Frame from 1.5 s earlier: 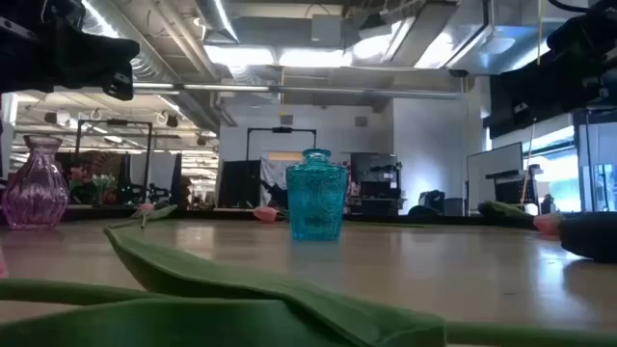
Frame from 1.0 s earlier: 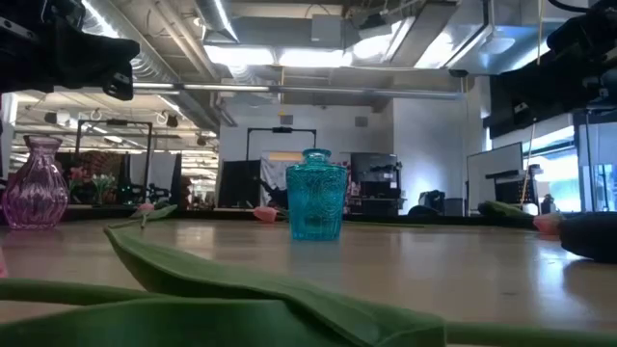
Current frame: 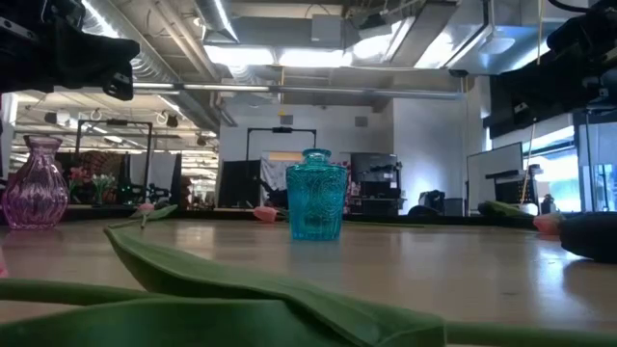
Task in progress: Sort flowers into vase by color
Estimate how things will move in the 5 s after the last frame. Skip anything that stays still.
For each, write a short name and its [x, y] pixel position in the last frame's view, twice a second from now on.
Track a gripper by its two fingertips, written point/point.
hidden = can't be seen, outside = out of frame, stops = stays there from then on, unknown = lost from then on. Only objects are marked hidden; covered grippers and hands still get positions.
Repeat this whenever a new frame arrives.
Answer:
pink tulip with green stem: [145, 212] [145, 212] [145, 212] [145, 212] [145, 212] [145, 212] [147, 212] [150, 212] [171, 217] [172, 216] [184, 173]
leafy green flower stem: [151, 216] [151, 216] [151, 216] [151, 216] [151, 216] [151, 216] [156, 216] [161, 217] [171, 217] [178, 216] [183, 217]
robot's left gripper: [134, 47]/[134, 47] [135, 45]/[135, 45] outside [190, 62]/[190, 62] [181, 127]/[181, 127] [144, 188]/[155, 188] [138, 214]/[148, 215] [147, 216]/[157, 216] [161, 214]/[171, 213] [169, 218]/[173, 218] [200, 162]/[200, 162]

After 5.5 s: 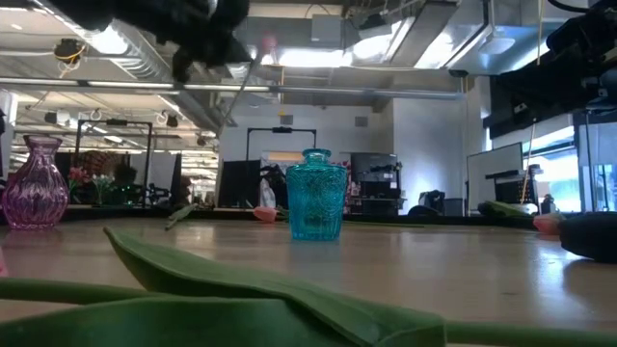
pink tulip with green stem: [247, 77] [282, 35] hidden hidden [133, 29] [120, 43] [114, 48] [113, 49] [113, 48] [112, 51] [114, 57]
robot's left gripper: [257, 53]/[257, 53] outside outside outside outside [150, 1]/[150, 1] [146, 13]/[146, 13] [144, 15]/[144, 15] [144, 15]/[144, 15] [146, 21]/[146, 21] [143, 25]/[143, 25]
robot's right gripper: [499, 83]/[496, 85] [499, 83]/[496, 85] [499, 83]/[496, 85] [499, 83]/[496, 85] [499, 83]/[496, 85] [499, 83]/[496, 85] [499, 83]/[496, 85] [499, 83]/[496, 85] [498, 84]/[496, 85] [493, 79]/[491, 81] [498, 33]/[496, 36]

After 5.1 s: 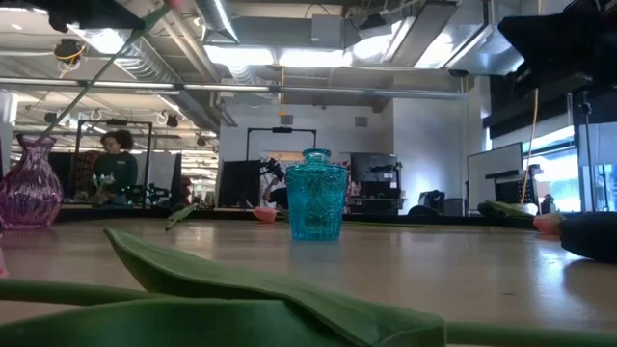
pink tulip with green stem: [114, 58] [106, 56] [93, 62] [79, 64] [69, 62] [75, 63] [76, 63] [77, 63] [78, 82] [71, 82] [64, 82]
robot's left gripper: [143, 24]/[143, 24] [138, 12]/[138, 12] [129, 4]/[129, 4] outside outside outside [112, 4]/[112, 4] outside outside outside outside
robot's right gripper: [502, 22]/[499, 26] [470, 3]/[455, 30] outside/[329, 15] outside/[251, 16] [243, 1]/[251, 25] [243, 16]/[250, 39] [244, 24]/[250, 47] [248, 9]/[245, 38] [252, 15]/[247, 45] stops

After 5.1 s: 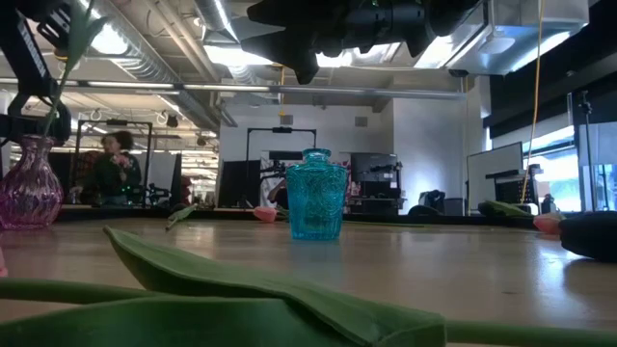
pink tulip with broad leaves: [275, 308] [275, 308] [275, 308] [275, 308] [275, 308] [275, 308] [271, 308] [251, 306] [598, 5] hidden hidden
robot's right gripper: [252, 14]/[247, 44] [250, 14]/[246, 44] outside outside outside [566, 50]/[433, 111] outside/[508, 318] [515, 310]/[509, 307] outside outside outside

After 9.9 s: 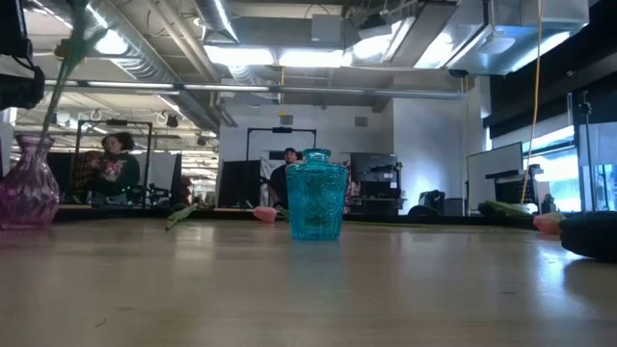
pink tulip with broad leaves: [70, 39] [65, 42] [64, 49] [63, 68] [64, 80] stops
salmon-pink tulip: [328, 220] [328, 220] [328, 220] [328, 220] [328, 220] [333, 220] [346, 219] [362, 221] [386, 228] stops
blue glass vase: [316, 197] [316, 197] [316, 197] [316, 197] [316, 197] [316, 197] [316, 197] [316, 197] [313, 196] [297, 196] [288, 196]
robot's left gripper: outside outside [98, 0]/outside [74, 14]/outside outside outside outside outside outside outside outside
robot's right gripper: outside outside outside outside [303, 56]/[320, 70] [352, 190]/[364, 188] [371, 222]/[378, 219] [402, 224]/[402, 224] [365, 191]/[372, 191] [344, 228]/[353, 227] [341, 183]/[342, 183]

